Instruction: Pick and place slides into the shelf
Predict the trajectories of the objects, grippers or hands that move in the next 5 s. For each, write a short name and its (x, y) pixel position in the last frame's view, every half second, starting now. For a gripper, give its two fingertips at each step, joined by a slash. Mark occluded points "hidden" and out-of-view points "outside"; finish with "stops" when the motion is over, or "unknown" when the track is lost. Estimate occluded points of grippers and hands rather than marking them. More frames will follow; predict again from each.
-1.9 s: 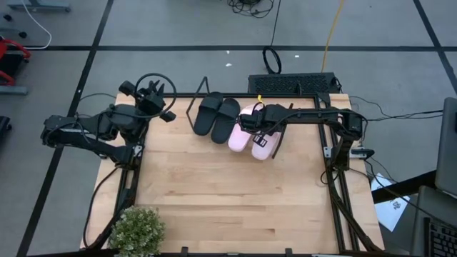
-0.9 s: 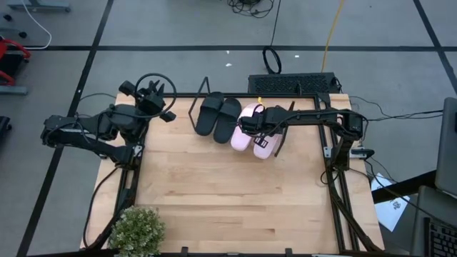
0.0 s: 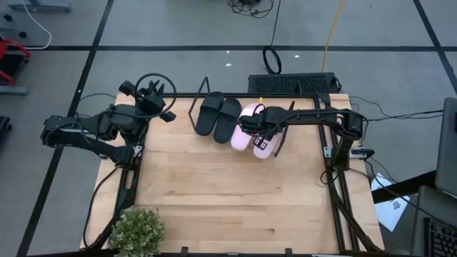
robot's left gripper: (159, 80)/(163, 83) (159, 80)/(164, 83) (159, 80)/(163, 83) (151, 82)/(156, 85) (151, 109)/(153, 113) (163, 135)/(164, 139) (153, 126)/(153, 130) (165, 139)/(165, 143) (167, 133)/(167, 136) (168, 131)/(169, 134) (174, 132)/(175, 135)
robot's right gripper: (268, 133)/(270, 130) (267, 132)/(269, 128) (259, 129)/(262, 126) (255, 113)/(258, 109) (270, 129)/(271, 124) (269, 147)/(268, 142) (282, 136)/(282, 131) (280, 150)/(279, 145) (279, 143)/(277, 139) (284, 141)/(282, 137) (280, 153)/(278, 149)

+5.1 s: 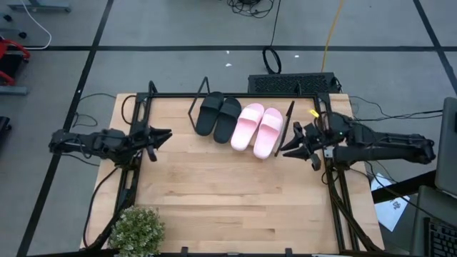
robot's left gripper: (172, 131)/(174, 134) (170, 132)/(171, 135) (175, 139)/(177, 142) (179, 145)/(180, 148) (182, 158)/(183, 161) stops
robot's right gripper: (282, 154)/(280, 150) (289, 159)/(287, 155) (297, 159)/(295, 155) (298, 161)/(296, 157) (300, 166)/(298, 162) (301, 169)/(298, 164) (296, 168)/(293, 164) (297, 169)/(294, 165) (296, 171)/(293, 167) stops

